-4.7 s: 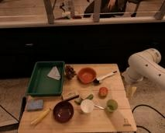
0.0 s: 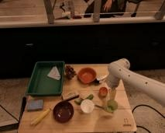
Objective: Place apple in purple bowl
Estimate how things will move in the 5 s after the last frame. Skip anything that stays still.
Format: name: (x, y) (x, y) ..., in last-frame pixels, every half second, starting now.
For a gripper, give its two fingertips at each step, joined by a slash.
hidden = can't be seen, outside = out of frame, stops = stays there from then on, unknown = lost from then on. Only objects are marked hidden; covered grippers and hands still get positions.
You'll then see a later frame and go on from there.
robot's right gripper: (111, 99)/(105, 84) (111, 99)/(105, 84) (111, 100)/(105, 84) (111, 100)/(105, 84) (111, 101)/(106, 84) (112, 102)/(106, 83) (112, 100)/(105, 81) (112, 98)/(105, 80) (111, 97)/(104, 79) (110, 96)/(103, 79) (109, 95)/(102, 78)

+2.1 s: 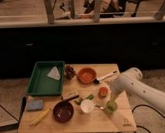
robot's right gripper: (111, 100)/(106, 84) (112, 101)/(105, 83) (112, 99)/(105, 81) (112, 98)/(105, 80) (111, 96)/(104, 78) (109, 97)/(102, 79) (109, 95)/(102, 79) (109, 95)/(102, 79) (109, 96)/(103, 79) (109, 96)/(103, 80) (109, 97)/(103, 81)

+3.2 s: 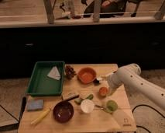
robot's right gripper: (108, 95)/(102, 79) (109, 95)/(102, 79) (109, 96)/(102, 79) (109, 96)/(103, 80) (109, 97)/(103, 82) (109, 98)/(103, 83) (109, 99)/(103, 83) (109, 99)/(103, 84) (109, 99)/(103, 84) (109, 99)/(103, 85) (108, 98)/(103, 87)

